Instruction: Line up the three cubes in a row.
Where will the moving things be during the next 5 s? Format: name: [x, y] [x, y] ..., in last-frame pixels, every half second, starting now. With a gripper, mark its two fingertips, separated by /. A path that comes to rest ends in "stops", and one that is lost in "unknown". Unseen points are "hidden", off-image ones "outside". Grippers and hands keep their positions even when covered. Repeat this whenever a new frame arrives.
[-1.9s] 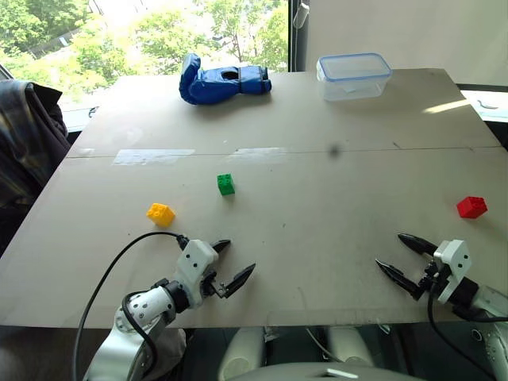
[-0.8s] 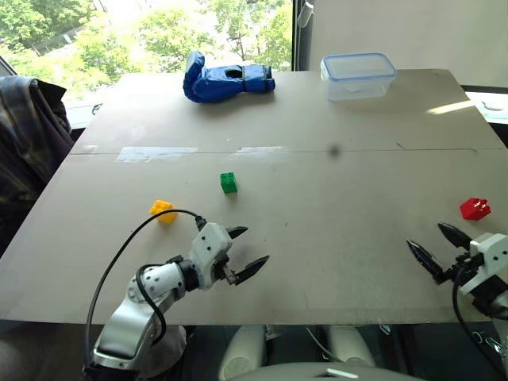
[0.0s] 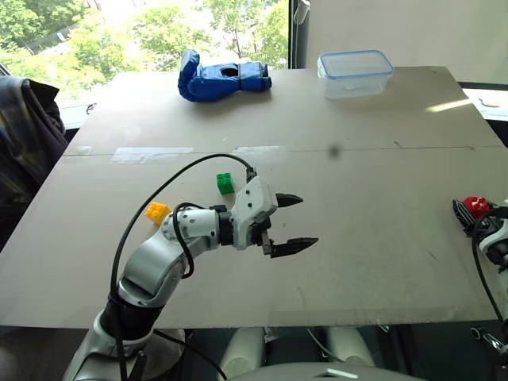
red cube: [475, 207] [432, 202] [396, 203] [376, 205] [378, 206] [380, 208] [381, 209] hidden [380, 208] [378, 207] [376, 206]
green cube: [225, 184] [225, 184] [225, 184] [226, 184] [227, 182] [229, 181] [229, 180] [229, 180] hidden hidden [329, 200]
left gripper: [303, 200]/[318, 239] [293, 201]/[307, 239] [287, 200]/[299, 240] [279, 199]/[291, 238] [250, 196]/[271, 224] [221, 194]/[252, 211] [207, 191]/[242, 196] [210, 187]/[251, 186] [241, 188]/[269, 191] [284, 192]/[299, 201] [328, 196]/[329, 212]
right gripper: [483, 201]/[453, 200] [438, 198]/[414, 201] [404, 199]/[382, 201] [381, 201]/[360, 204] [366, 200]/[343, 214] [352, 199]/[327, 224] [337, 201]/[313, 232] [327, 198]/[303, 230] [344, 202]/[320, 233] [374, 208]/[348, 238] [403, 215]/[377, 243]

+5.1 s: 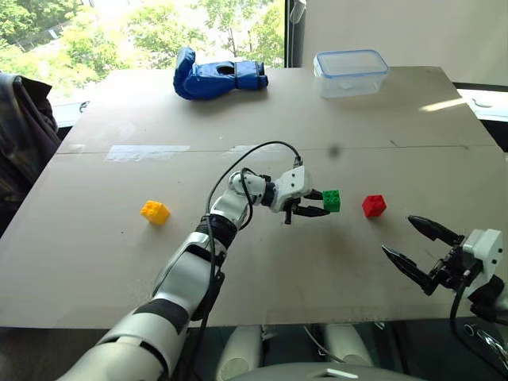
green cube: [331, 201] [331, 204] [330, 207] [331, 210] stops
yellow cube: [156, 212] [158, 211] [160, 210] [160, 210] [160, 210] [160, 210] [160, 210] [160, 210] [160, 209] [165, 206] [161, 205]
left gripper: [329, 197]/[331, 212] [329, 200]/[330, 215] [328, 204]/[329, 218] [327, 202]/[329, 225] [327, 202]/[329, 225] [321, 202]/[323, 224] [312, 202]/[314, 225] [283, 205]/[288, 226] [202, 206]/[222, 217] [154, 227]/[179, 233] [148, 206]/[171, 213]
right gripper: [407, 217]/[382, 246] [406, 215]/[379, 244] [405, 213]/[377, 241] [402, 210]/[375, 239] [401, 208]/[374, 237] [399, 209]/[373, 238] [397, 211]/[371, 241] [389, 210]/[365, 242] [360, 203]/[341, 239] [345, 201]/[330, 238] [341, 206]/[326, 243]

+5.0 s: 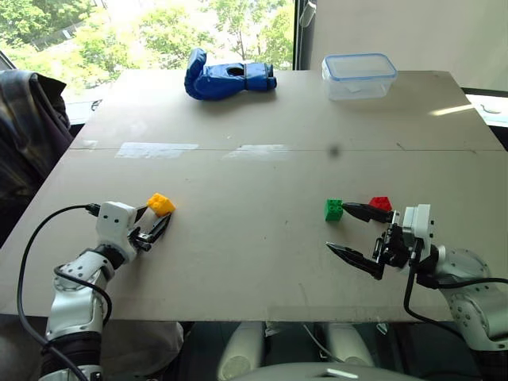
yellow cube: [161, 205] [163, 206] [168, 205] [179, 202] [279, 197] [283, 204] [285, 207] stops
left gripper: [148, 206]/[171, 213] [152, 205]/[175, 214] [163, 208]/[180, 212] [175, 205]/[190, 210] [277, 194]/[284, 209] [281, 200]/[286, 216] [283, 202]/[286, 219] [284, 201]/[285, 221] [284, 202]/[285, 221] [269, 205]/[270, 224] [237, 225]/[244, 241]
right gripper: [341, 206]/[326, 243] [340, 206]/[325, 244] [337, 203]/[321, 242] [339, 205]/[324, 244] [366, 214]/[348, 248] [367, 215]/[348, 248] [368, 214]/[348, 248] [368, 214]/[348, 248] [368, 214]/[348, 248] [368, 218]/[349, 253] [381, 229]/[362, 261]

